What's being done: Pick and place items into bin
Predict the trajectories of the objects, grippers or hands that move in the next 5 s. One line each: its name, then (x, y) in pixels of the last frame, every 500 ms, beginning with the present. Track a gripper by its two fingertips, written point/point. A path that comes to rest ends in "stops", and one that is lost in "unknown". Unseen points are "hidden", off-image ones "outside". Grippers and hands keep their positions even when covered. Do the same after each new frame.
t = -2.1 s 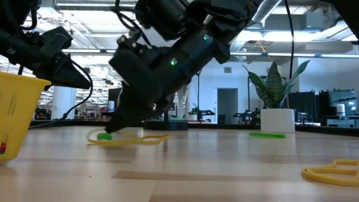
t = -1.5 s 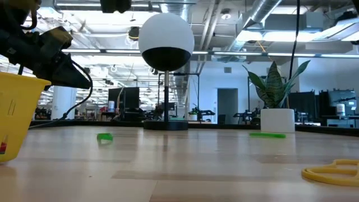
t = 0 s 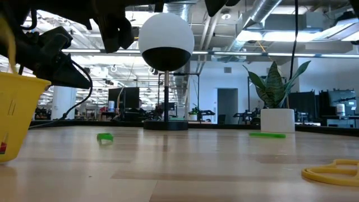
yellow plastic hanger: (335, 173) (335, 173) (335, 173) (335, 173) (341, 163) (341, 173) (202, 93) hidden hidden hidden hidden
robot's left gripper: (91, 86)/(91, 86) (90, 87)/(91, 86) (90, 88)/(90, 87) (90, 87)/(90, 87) (90, 87)/(90, 87) (90, 87)/(90, 87) (90, 87)/(91, 86) (90, 87)/(91, 86) (90, 87)/(91, 87) (90, 87)/(90, 87) (98, 65)/(98, 63)
robot's right gripper: outside (16, 35)/(32, 51) (313, 60)/(293, 76) outside/(340, 120) outside/(340, 158) outside/(341, 187) (252, 107)/(252, 107) outside outside outside (179, 5)/(173, 17)

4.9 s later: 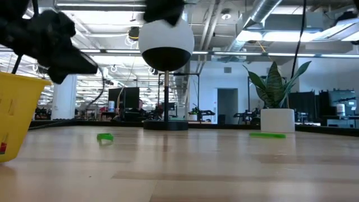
flat green plastic piece: (268, 135) (268, 135) (268, 135) (268, 135) (268, 135) (214, 25) (84, 2) (14, 40) hidden hidden hidden
robot's left gripper: (97, 72)/(97, 71) (93, 30)/(91, 28) (102, 69)/(101, 68) (106, 79)/(105, 79) (107, 79)/(106, 78) (113, 71)/(112, 70) (123, 70)/(123, 70) (119, 75)/(119, 75) (117, 76)/(117, 76) (96, 79)/(93, 78) (95, 114)/(80, 113)
robot's right gripper: (144, 7)/(140, 20) (277, 63)/(271, 67) (288, 119)/(287, 119) (276, 138)/(276, 137) (273, 137)/(272, 136) (205, 42)/(205, 42) outside outside outside (171, 28)/(170, 32) (264, 66)/(263, 68)

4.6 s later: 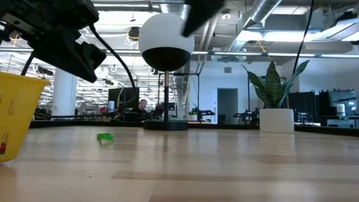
robot's left gripper: (95, 80)/(92, 79) (98, 117)/(84, 117) (109, 143)/(99, 146) (116, 91)/(116, 91) outside outside outside outside outside outside outside
robot's right gripper: (187, 31)/(185, 34) (272, 68)/(271, 71) (307, 86)/(303, 89) (348, 128)/(344, 129) outside/(358, 154) (332, 133)/(330, 134) (294, 134)/(295, 135) (276, 39)/(276, 43) (304, 2)/(299, 10) outside outside/(314, 1)

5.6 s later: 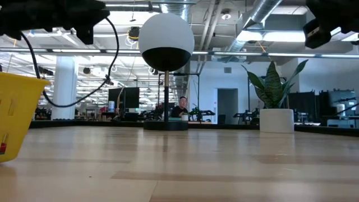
robot's left gripper: (110, 11)/(106, 5) (87, 5)/outside (93, 15)/(89, 8) (95, 26)/(91, 21) (95, 48)/(91, 43) (97, 55)/(95, 51) stops
robot's right gripper: outside outside/(308, 1) (306, 7)/(300, 12) (302, 16)/(297, 21) (295, 39)/(291, 44) stops

